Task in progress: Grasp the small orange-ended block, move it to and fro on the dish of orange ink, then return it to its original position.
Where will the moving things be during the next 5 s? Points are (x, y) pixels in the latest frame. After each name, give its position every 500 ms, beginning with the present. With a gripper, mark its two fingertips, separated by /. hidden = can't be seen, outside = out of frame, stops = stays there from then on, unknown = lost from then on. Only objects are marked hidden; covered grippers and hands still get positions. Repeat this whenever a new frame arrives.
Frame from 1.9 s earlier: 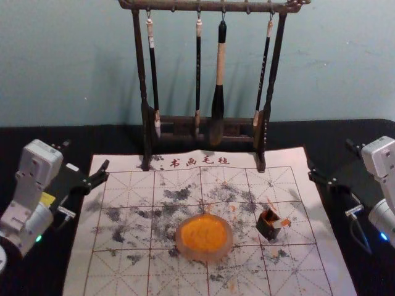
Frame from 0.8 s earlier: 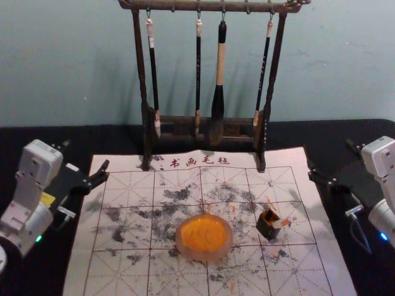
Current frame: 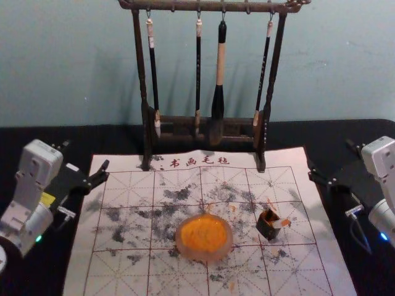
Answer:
robot's right gripper: (311, 161)/(347, 141) (311, 161)/(347, 141) (312, 160)/(348, 141) (318, 174)/(351, 147) (323, 209)/(348, 174) (309, 235)/(326, 195) (299, 242)/(313, 201) (293, 245)/(303, 202) (289, 239)/(298, 196) (287, 239)/(293, 196) (284, 238)/(288, 194)

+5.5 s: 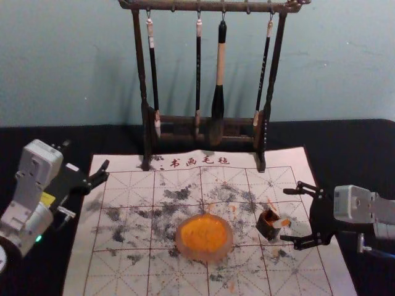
small orange-ended block: (277, 224) (277, 224) (277, 224) (277, 223) (278, 219) (278, 215) (278, 215) (279, 213) (280, 207) (282, 202) (269, 200)
robot's right gripper: (282, 235)/(285, 192) (281, 231)/(285, 188) (281, 231)/(285, 188) (281, 231)/(285, 189) (281, 222)/(283, 197) (284, 213)/(284, 206) (284, 212)/(285, 207) (284, 212)/(285, 207) (288, 209)/(288, 204) (293, 199)/(294, 194) (289, 184)/(290, 179)

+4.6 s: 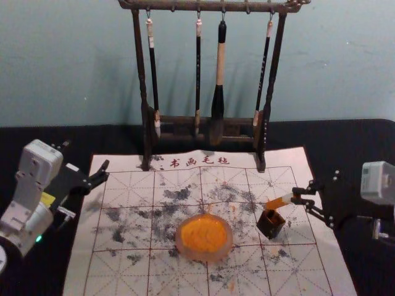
small orange-ended block: (282, 201) (266, 199) (249, 198) (234, 198) (222, 206) (218, 218) (216, 226) (217, 227) (218, 224) (214, 230) (211, 233)
robot's right gripper: (293, 196)/(294, 191) (284, 180)/(285, 175) (254, 182)/(255, 177) (240, 188)/(241, 183) (223, 195)/(225, 190) (222, 213)/(223, 208) (219, 222)/(220, 217) (218, 220)/(219, 215) (224, 215)/(225, 211) (223, 227)/(223, 222) (211, 228)/(211, 223)

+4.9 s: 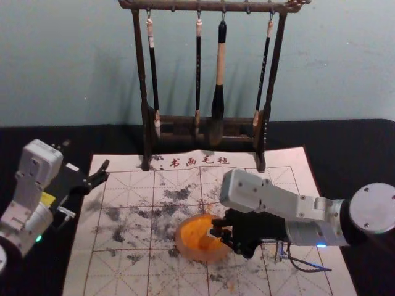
small orange-ended block: (211, 234) (208, 227) (211, 223) (216, 224) (212, 226) (208, 229) (212, 224) (219, 226) (217, 233) (216, 232) (219, 225)
robot's right gripper: (213, 229)/(214, 224) (207, 222)/(208, 217) (213, 212)/(214, 207) (223, 220)/(224, 215) (219, 229)/(220, 224) (210, 228)/(210, 223) (212, 216)/(213, 211) (224, 217)/(225, 213) (221, 230)/(222, 225) (213, 224)/(213, 220) (219, 214)/(220, 209)

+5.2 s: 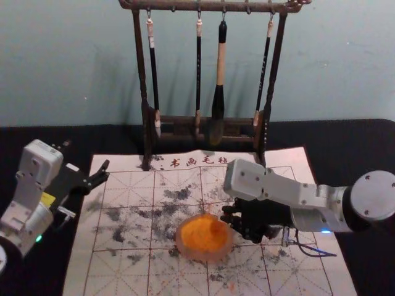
small orange-ended block: (220, 223) (224, 215) (242, 199) (261, 201) (281, 203) (283, 208) (284, 210) (282, 212) (277, 216) (275, 218) (274, 220)
robot's right gripper: (223, 215)/(224, 210) (227, 211)/(228, 206) (248, 193)/(250, 188) (278, 186)/(280, 181) (291, 196)/(292, 191) (290, 202)/(292, 198) (291, 205)/(293, 200) (289, 204)/(291, 200) (283, 210)/(285, 206) (280, 211)/(281, 207) (279, 215)/(280, 211)

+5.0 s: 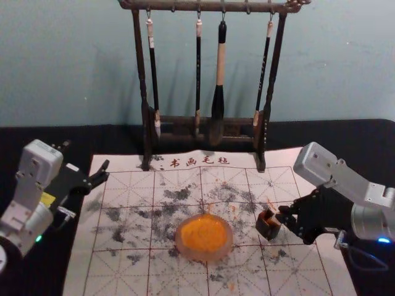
robot's right gripper: (279, 215)/(280, 211) (277, 215)/(278, 211) (277, 215)/(278, 211) (277, 215)/(278, 211) (274, 219)/(279, 208) (270, 227)/(281, 200) (266, 223)/(283, 186) (299, 156)/(337, 135) (322, 168)/(360, 151) stops

